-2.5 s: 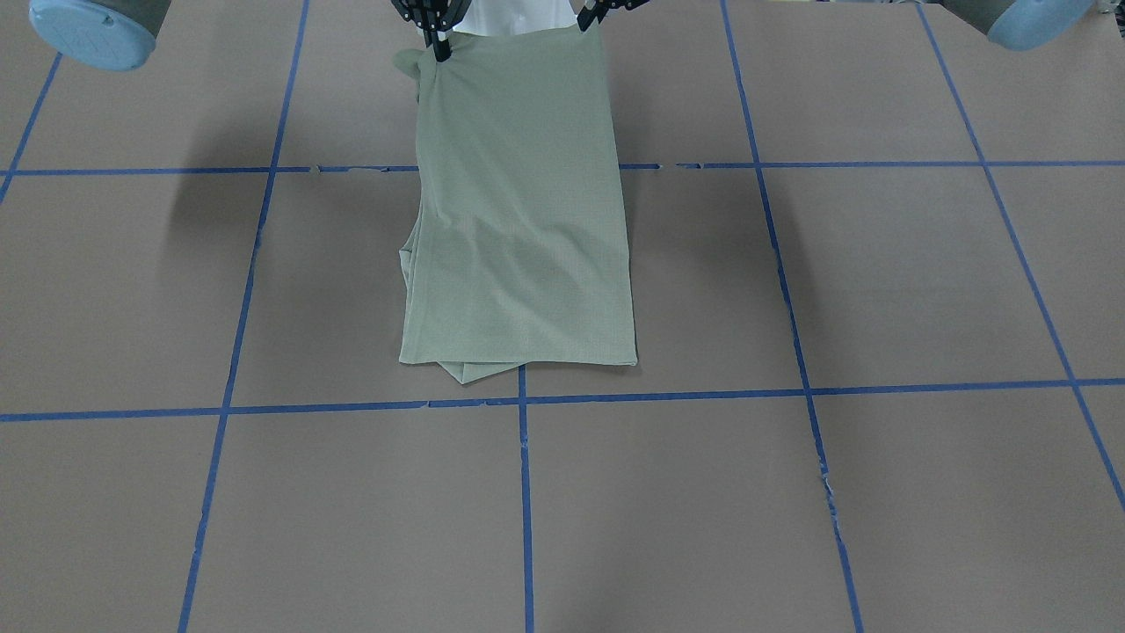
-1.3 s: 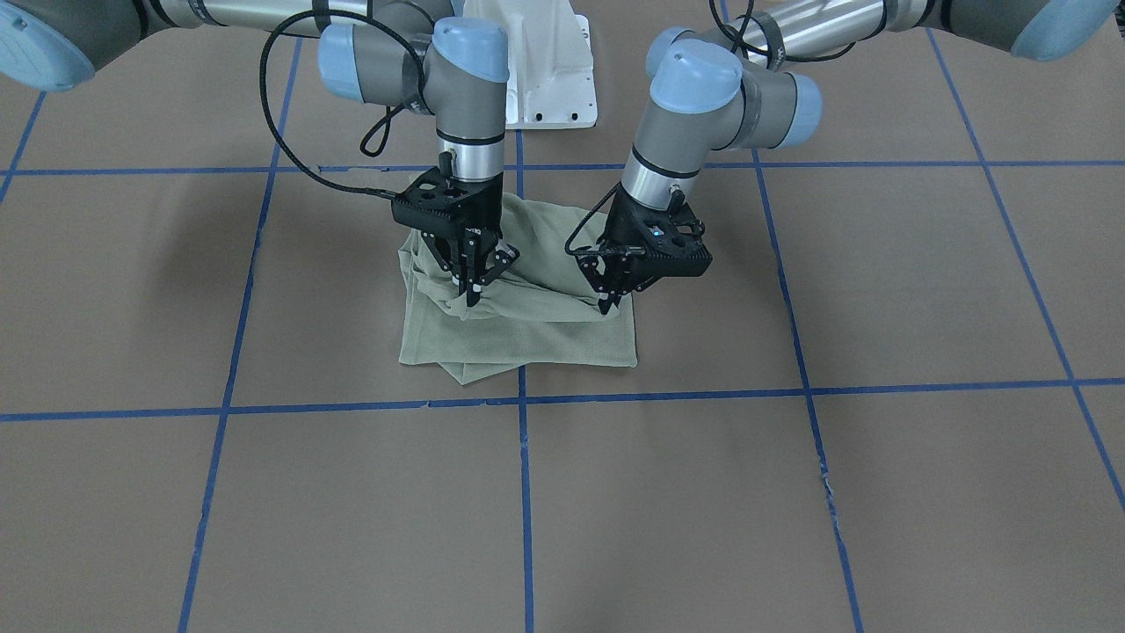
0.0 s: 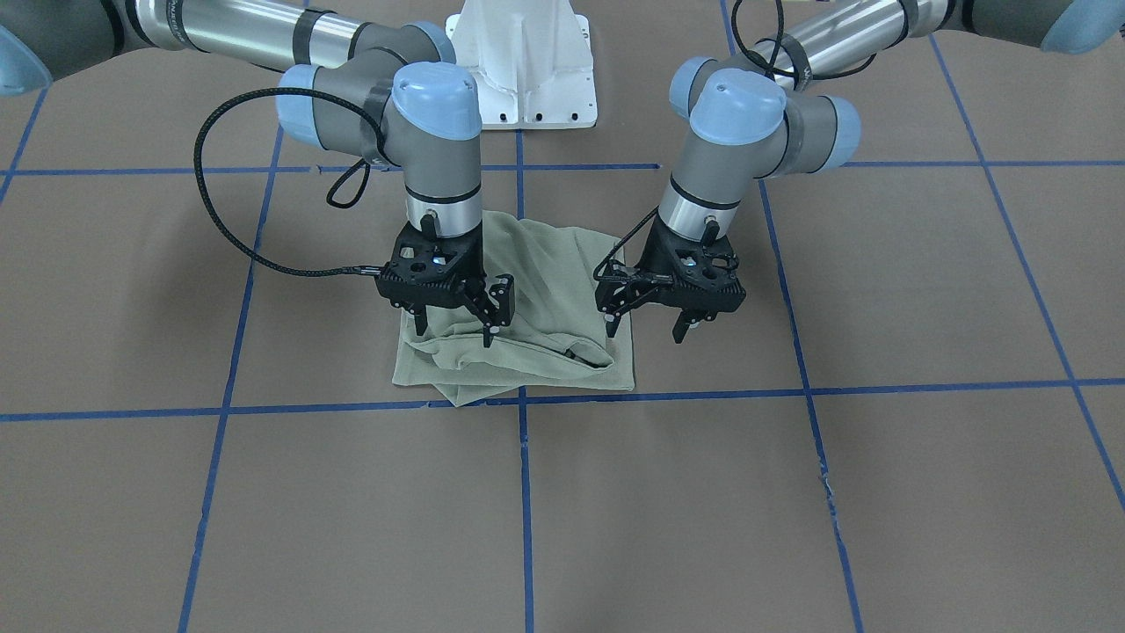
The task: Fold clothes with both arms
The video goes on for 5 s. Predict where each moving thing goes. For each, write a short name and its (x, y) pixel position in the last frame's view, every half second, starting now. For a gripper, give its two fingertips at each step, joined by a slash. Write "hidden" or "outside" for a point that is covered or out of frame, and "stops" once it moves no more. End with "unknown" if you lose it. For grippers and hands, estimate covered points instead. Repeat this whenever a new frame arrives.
robot's right gripper: (486, 343)/(426, 333) (506, 298)/(444, 292) (485, 336)/(423, 330) (429, 436)/(360, 424) (465, 423)/(394, 416) (488, 382)/(429, 373) (471, 377)/(425, 369) (458, 367)/(422, 360) (448, 360)/(444, 359) (429, 379)/(427, 379) (407, 414)/(405, 413)

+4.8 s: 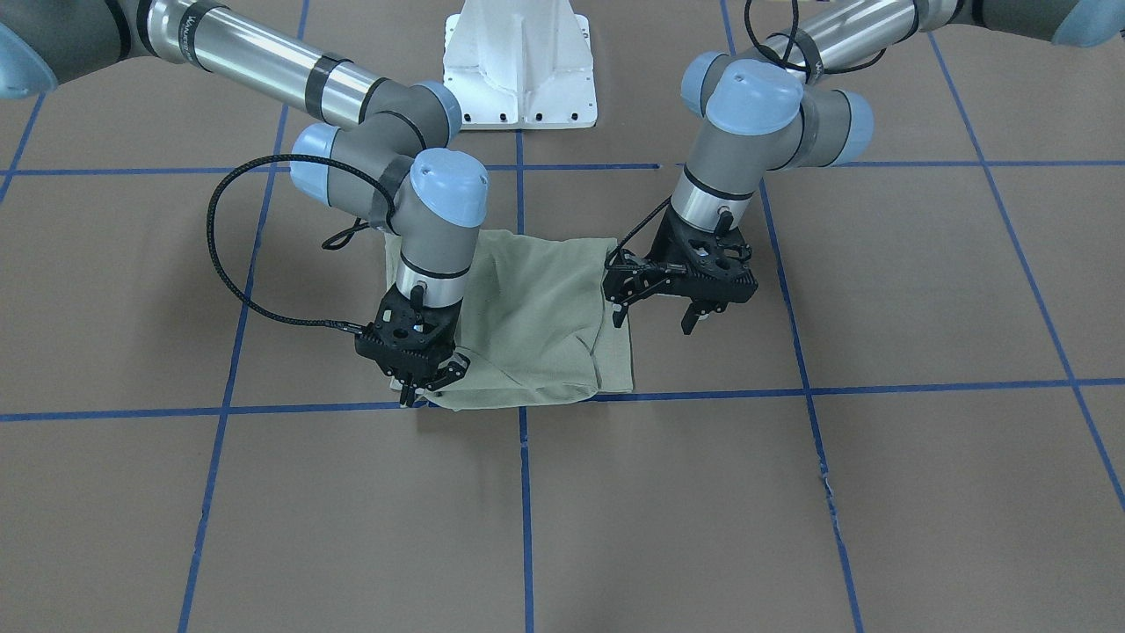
robot's left gripper: (682, 332)/(619, 325) (677, 330)/(614, 323) (652, 320)/(593, 317) (606, 336)/(566, 338) (589, 345)/(562, 346) (588, 347)/(570, 348) (582, 348)/(581, 348) (618, 348)/(617, 347) (636, 348)/(627, 347) (712, 330)/(658, 321) (918, 285)/(843, 269)
robot's right gripper: (410, 401)/(409, 400) (426, 419)/(406, 413) (436, 404)/(360, 397) (414, 394)/(333, 392) (408, 394)/(327, 393) (408, 394)/(328, 393) (407, 395)/(327, 394) (410, 394)/(331, 392) (412, 393)/(333, 391) (397, 397)/(317, 398) (209, 423)/(111, 441)

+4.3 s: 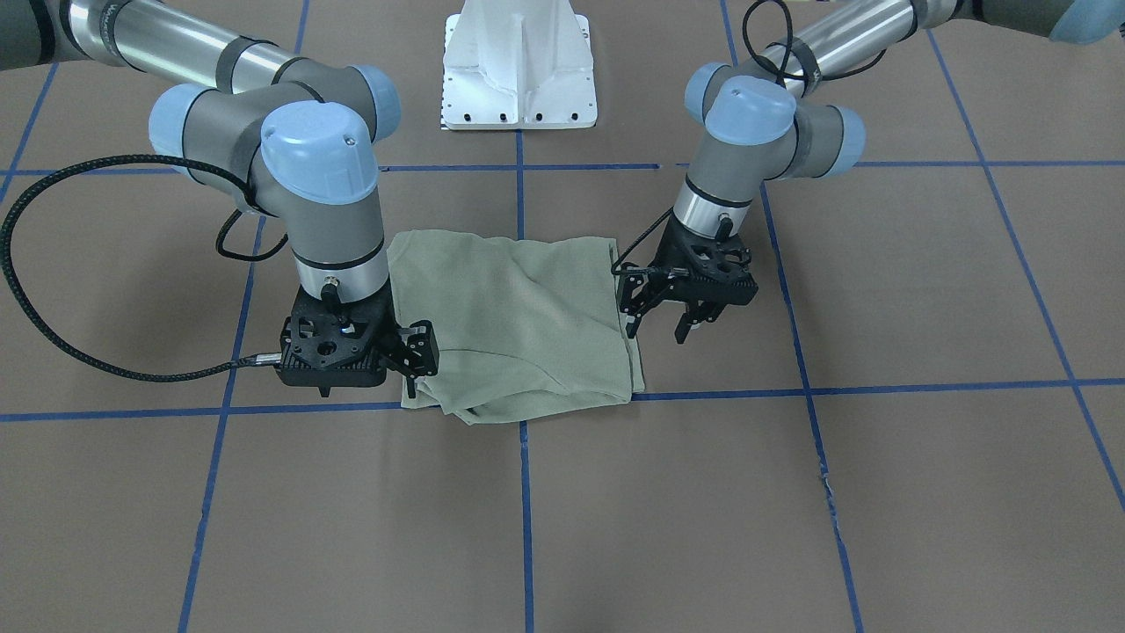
robot's left gripper: (673, 342)/(633, 337) (838, 296)/(767, 282) outside/(1055, 238) outside outside stops
robot's right gripper: (410, 393)/(331, 392) (301, 414)/(211, 424) outside outside outside outside stops

